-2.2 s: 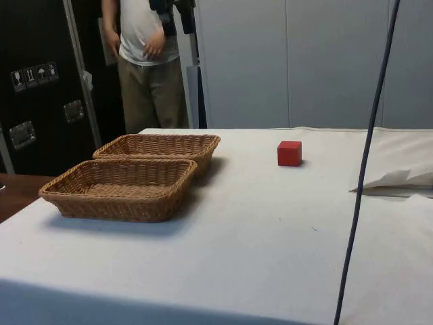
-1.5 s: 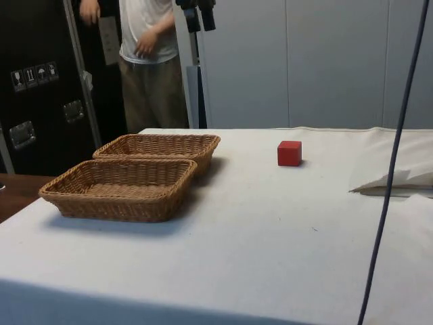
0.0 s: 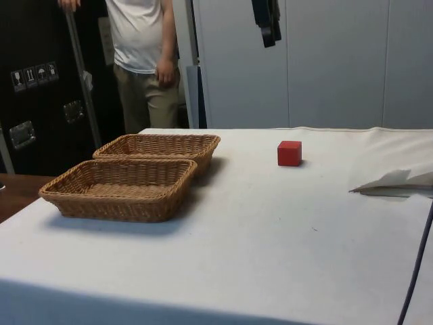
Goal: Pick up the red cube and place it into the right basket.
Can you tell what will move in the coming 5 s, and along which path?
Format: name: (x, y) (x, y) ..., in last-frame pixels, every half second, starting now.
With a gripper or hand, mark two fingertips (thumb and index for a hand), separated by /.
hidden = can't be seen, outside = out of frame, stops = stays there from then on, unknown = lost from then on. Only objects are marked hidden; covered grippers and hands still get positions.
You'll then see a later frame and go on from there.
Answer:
robot gripper: (270, 45)/(276, 39) (272, 61)/(280, 54) (274, 77)/(283, 69) (281, 87)/(291, 79) (285, 97)/(293, 88) (286, 111)/(293, 101) (288, 122)/(295, 112) (289, 131)/(296, 121) (287, 139)/(297, 128) (283, 145)/(293, 134) (283, 151)/(292, 140)
hand on the left: (80, 5)/(74, 12) (94, 34)/(90, 40) (107, 62)/(106, 68) outside (112, 42)/(106, 45) outside outside outside outside outside outside
hand on the right: (157, 77)/(160, 86) (155, 75)/(157, 84) (152, 74)/(154, 83) (152, 74)/(152, 84) (153, 75)/(154, 84) (154, 75)/(155, 84) (154, 76)/(156, 84) (156, 77)/(157, 85) (156, 77)/(158, 86) (147, 68)/(148, 77) (112, 30)/(107, 40)

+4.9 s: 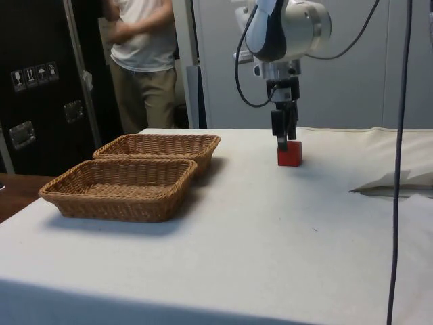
red cube: (290, 153) (289, 154) (289, 154) (283, 146) (276, 137) (268, 126) (255, 111) (242, 99) (229, 95) (210, 96) (197, 108)
robot gripper: (283, 150)/(292, 139) (284, 154)/(292, 144) (286, 158)/(292, 149) (281, 151)/(286, 143) (274, 140)/(279, 133) (265, 129)/(271, 122) (252, 115)/(258, 108) (239, 102)/(245, 96) (225, 98)/(232, 92) (207, 100)/(214, 94) (193, 112)/(200, 106)
hand on the left: outside outside (110, 66)/(106, 70) (110, 69)/(108, 74) (111, 74)/(109, 80) (112, 78)/(111, 84) stops

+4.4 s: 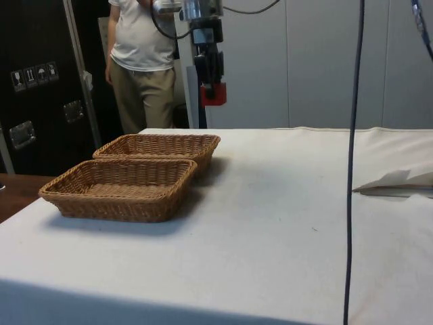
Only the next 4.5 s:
red cube: (213, 94) (199, 106) (186, 118) (173, 130) (166, 143) (160, 153) stops
robot gripper: (210, 97)/(216, 91) (196, 110)/(203, 103) (182, 122)/(189, 115) (170, 133)/(178, 126) (166, 142)/(176, 134) (162, 149)/(175, 141) (159, 140)/(172, 133) (157, 118)/(170, 113) (162, 96)/(175, 93) (169, 78)/(181, 76)

